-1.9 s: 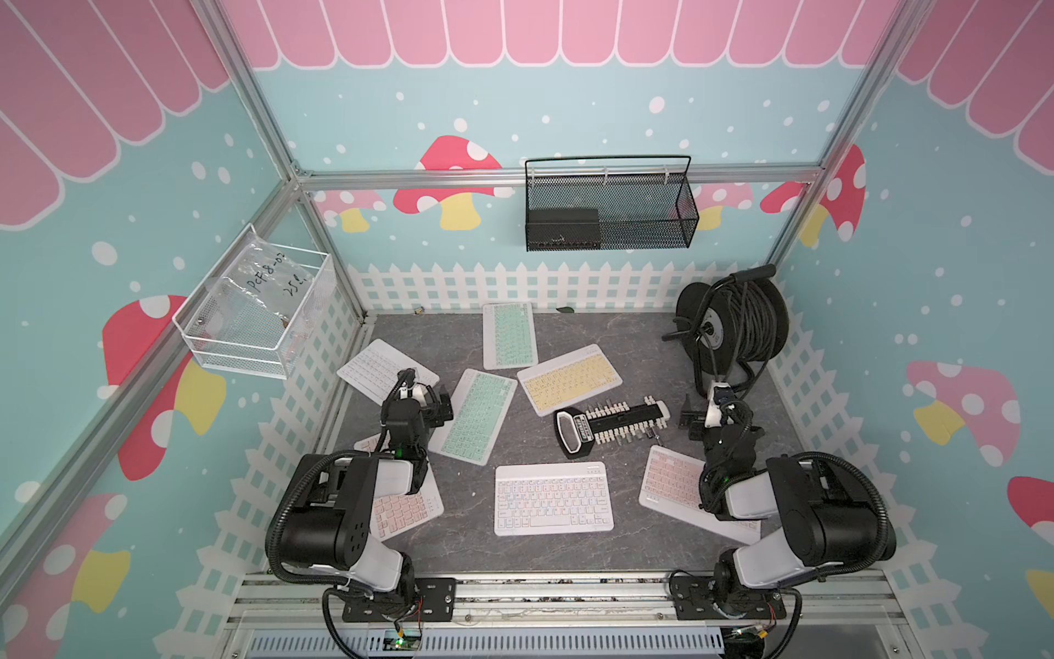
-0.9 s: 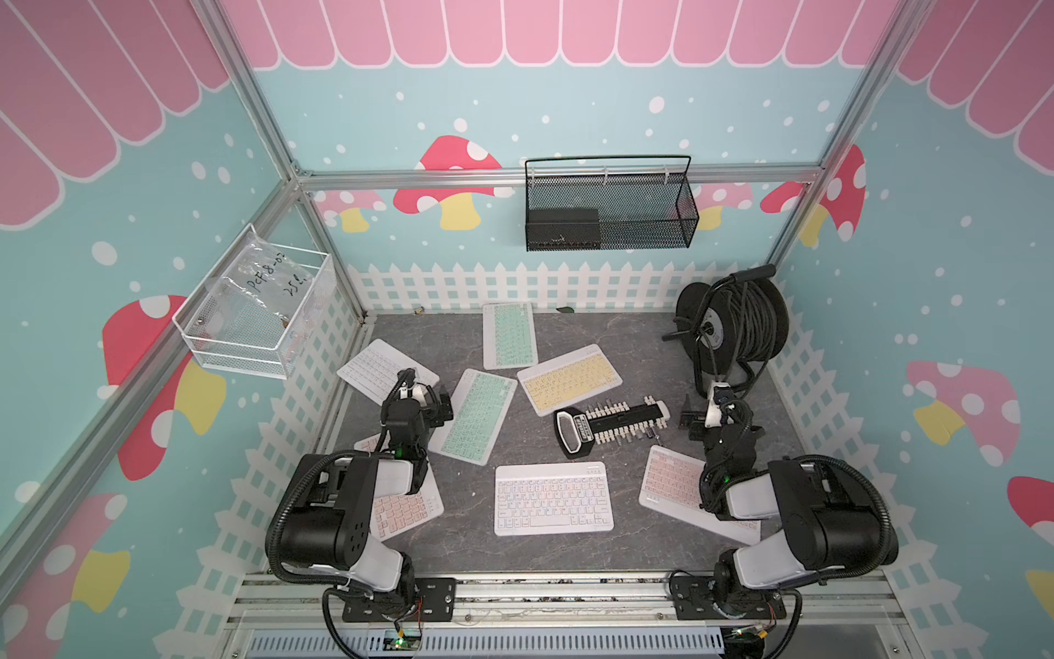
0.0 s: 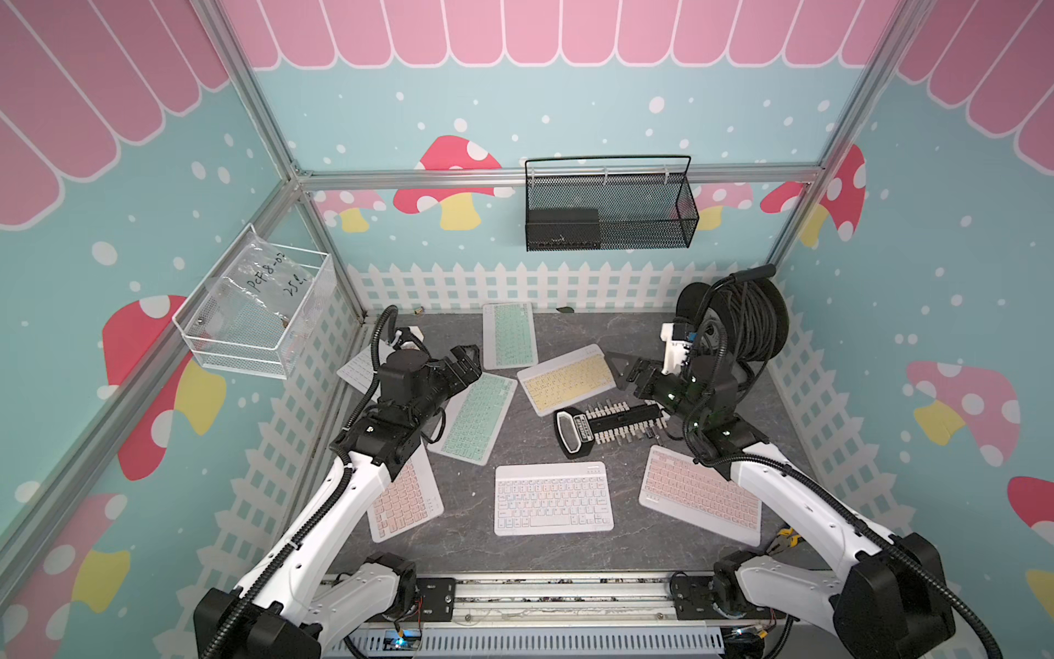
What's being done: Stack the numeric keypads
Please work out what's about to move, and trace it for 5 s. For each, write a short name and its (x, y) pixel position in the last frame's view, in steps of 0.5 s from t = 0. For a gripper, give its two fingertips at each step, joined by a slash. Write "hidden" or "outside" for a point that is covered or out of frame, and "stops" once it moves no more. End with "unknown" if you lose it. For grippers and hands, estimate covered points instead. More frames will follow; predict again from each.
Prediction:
pink keyboard: (702, 494) (702, 494) (702, 494) (702, 494) (702, 494) (702, 494) (702, 494) (702, 496) (705, 498) (713, 498) (728, 491)
robot's left gripper: (444, 369)/(477, 348) (473, 363)/(496, 340) (464, 379)/(497, 360) (487, 406)/(524, 400) (574, 431)/(611, 434) (646, 458)/(683, 467) (655, 460)/(692, 469) (642, 469)/(681, 480) (650, 470)/(689, 483) (659, 472)/(698, 482) (677, 452)/(712, 450)
robot's right gripper: (607, 353)/(633, 359) (585, 345)/(608, 350) (586, 353)/(617, 368) (628, 400)/(668, 419) (702, 437)/(740, 467) (735, 461)/(769, 497) (735, 468)/(770, 503) (731, 473)/(765, 509) (735, 469)/(769, 503) (735, 465)/(769, 498) (740, 459)/(772, 493)

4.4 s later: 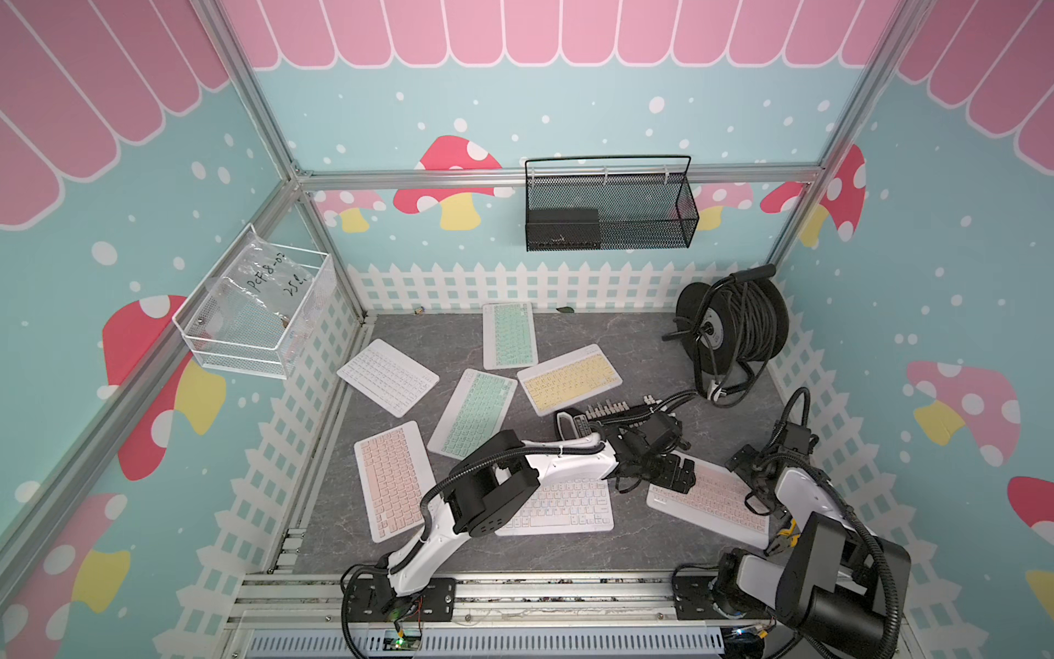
pink keyboard: (710, 499) (725, 492) (743, 487) (740, 494) (726, 497) (718, 495) (715, 480) (688, 468) (642, 450) (593, 395) (556, 361)
robot's left gripper: (657, 471)/(696, 483) (673, 457)/(710, 460) (707, 444)/(728, 429) (703, 456)/(717, 430) (692, 475)/(718, 454) (679, 478)/(698, 473) (686, 459)/(687, 459) (662, 450)/(662, 449) (610, 431)/(611, 431) (559, 385)/(559, 385) (521, 364)/(521, 363)
robot's right gripper: (735, 466)/(768, 500) (738, 461)/(771, 495) (735, 443)/(766, 475) (731, 444)/(762, 476) (718, 448)/(747, 479) (716, 446)/(744, 479) (722, 426)/(751, 458) (721, 421)/(750, 451) (711, 416)/(739, 443) (686, 406)/(709, 429) (626, 395)/(639, 415)

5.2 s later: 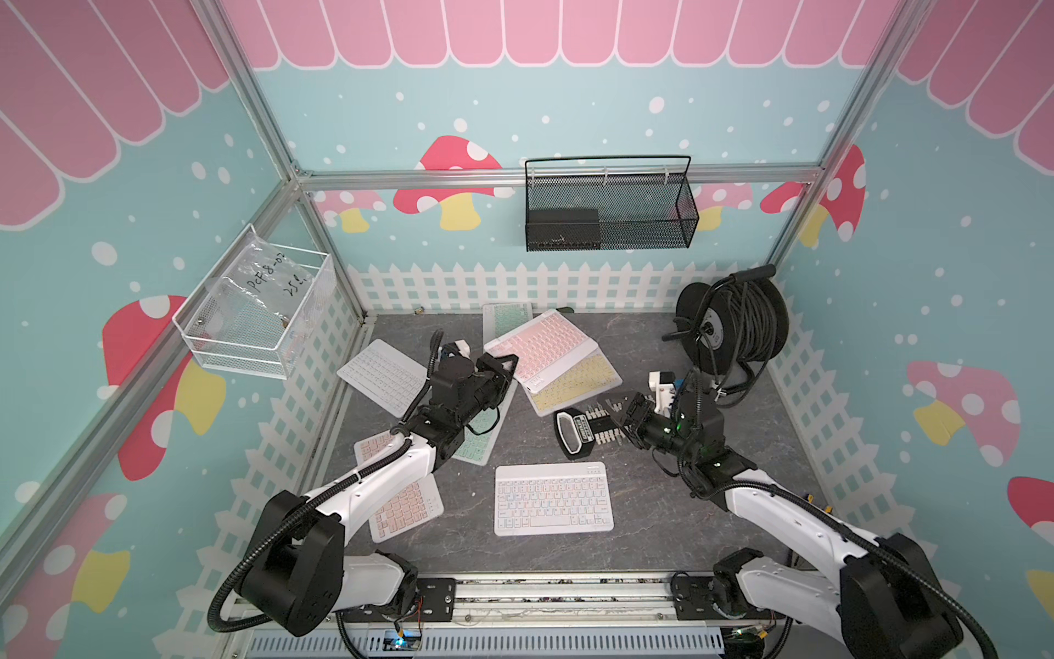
pink keyboard: (542, 349) (545, 346) (548, 346) (549, 344) (546, 346) (550, 361) (558, 384) (557, 418) (555, 412) (553, 406) (552, 402)
robot's left gripper: (516, 358)/(516, 357) (521, 357)/(521, 356) (523, 358)/(523, 357) (524, 357)/(524, 356) (517, 373)/(523, 351) (437, 392)/(453, 362) (485, 376)/(505, 360) (506, 360)/(516, 350) (509, 365)/(519, 355) (516, 354)/(520, 347) (519, 349)/(520, 346)
robot's right gripper: (599, 395)/(611, 414) (564, 364)/(569, 379) (558, 362)/(560, 369) (559, 362)/(559, 365) (553, 372)/(553, 374) (565, 381)/(566, 382) (587, 405)/(588, 405) (590, 434)/(590, 435) (589, 428)/(589, 429) (587, 421)/(587, 421) (585, 419)/(584, 420)

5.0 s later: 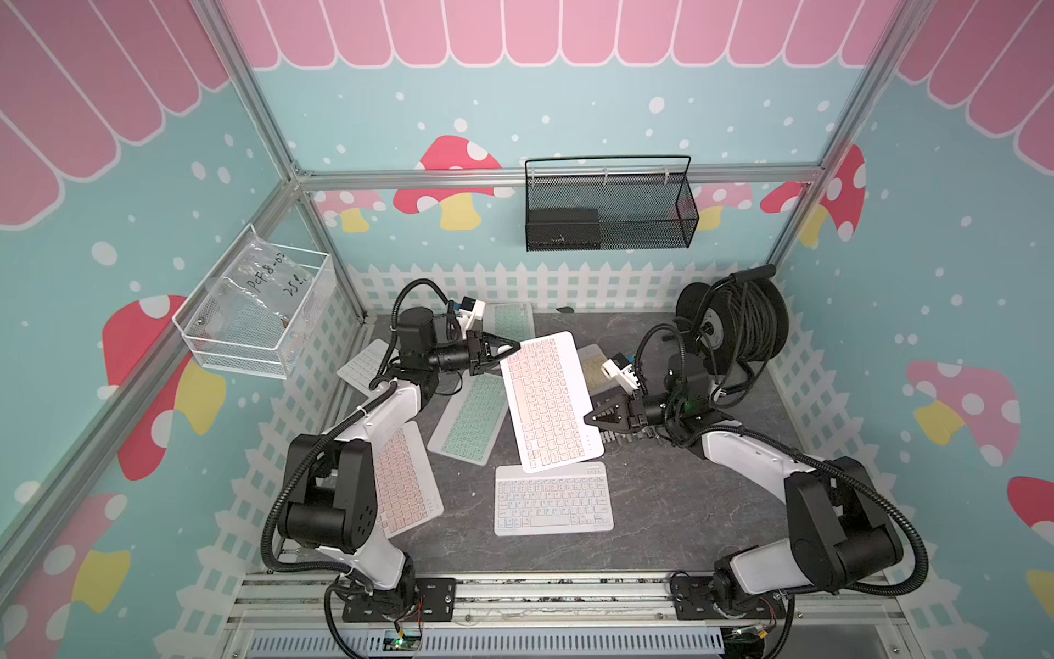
pink keyboard: (552, 402) (549, 397) (537, 371) (517, 367) (507, 386) (506, 385) (508, 382) (510, 386) (516, 398) (540, 434) (557, 489)
robot's left gripper: (519, 349)/(520, 346) (517, 344)/(517, 343) (492, 330)/(492, 330) (460, 341)/(460, 340) (447, 366)/(448, 365) (448, 365)/(448, 364) (450, 364)/(450, 362) (451, 368)/(451, 366) (446, 390)/(452, 361) (408, 407)/(422, 370) (415, 412)/(431, 376)
robot's right gripper: (585, 419)/(584, 420) (582, 413)/(581, 416) (598, 392)/(600, 403) (591, 391)/(588, 404) (570, 393)/(566, 405) (563, 392)/(560, 405) (555, 396)/(552, 407) (553, 397)/(552, 400) (556, 402)/(556, 403) (587, 417)/(587, 418) (602, 486)/(603, 487)

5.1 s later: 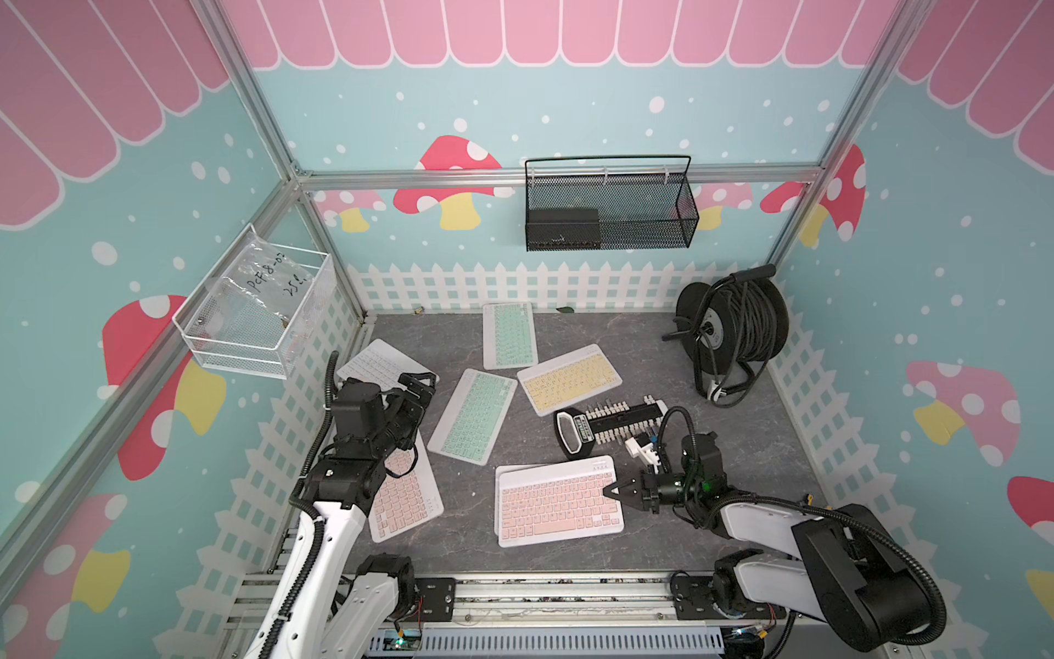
robot's left gripper: (418, 412)/(433, 376) (424, 411)/(439, 375) (430, 411)/(446, 376) (470, 465)/(498, 440) (490, 493)/(521, 472) (489, 500)/(521, 481) stops
robot's right gripper: (603, 491)/(604, 492) (601, 485)/(601, 486) (600, 484)/(600, 485) (599, 485)/(599, 487) (599, 488)/(599, 490) (599, 489)/(599, 490) (599, 490)/(599, 491) (599, 486)/(600, 492) (597, 470)/(602, 477) (605, 488)/(614, 494) (609, 485)/(623, 491)

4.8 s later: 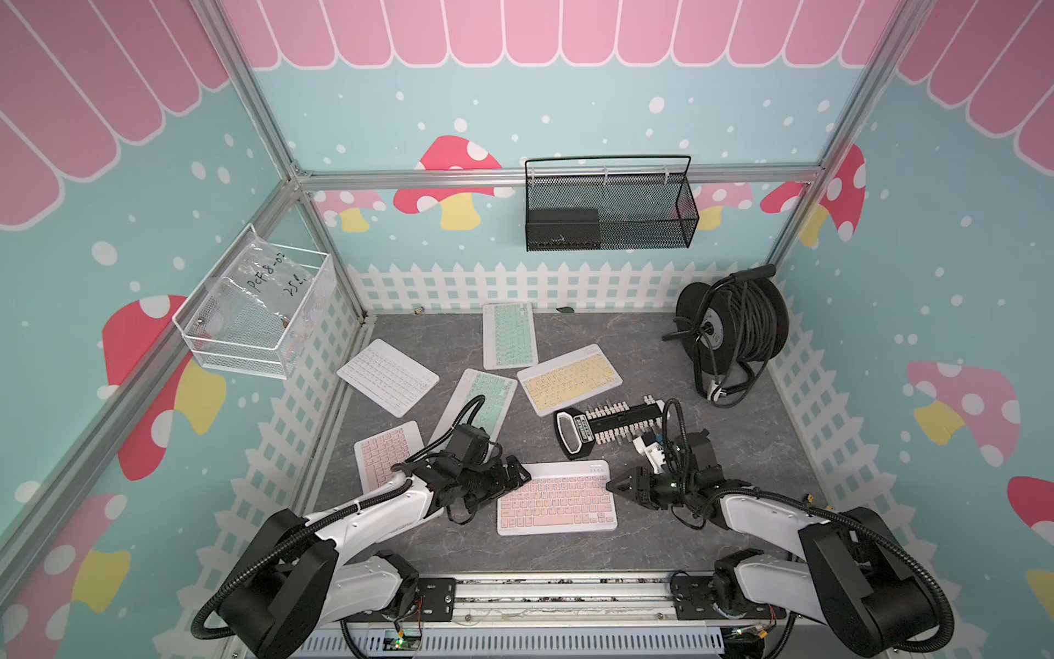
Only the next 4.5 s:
robot's left gripper: (497, 496)/(530, 478) (492, 499)/(526, 481) (465, 471)/(499, 449) (379, 478)/(409, 440) (353, 488)/(378, 445) (347, 515)/(364, 467) (345, 521)/(359, 473) (348, 533)/(360, 484) (332, 522)/(348, 475) (344, 503)/(366, 462)
robot's right gripper: (607, 486)/(617, 492) (608, 486)/(624, 491) (603, 422)/(630, 427) (558, 381)/(586, 381) (528, 373)/(555, 371) (504, 371)/(530, 369) (501, 367)/(526, 363) (502, 370)/(525, 364) (485, 375)/(507, 368) (451, 428)/(476, 415)

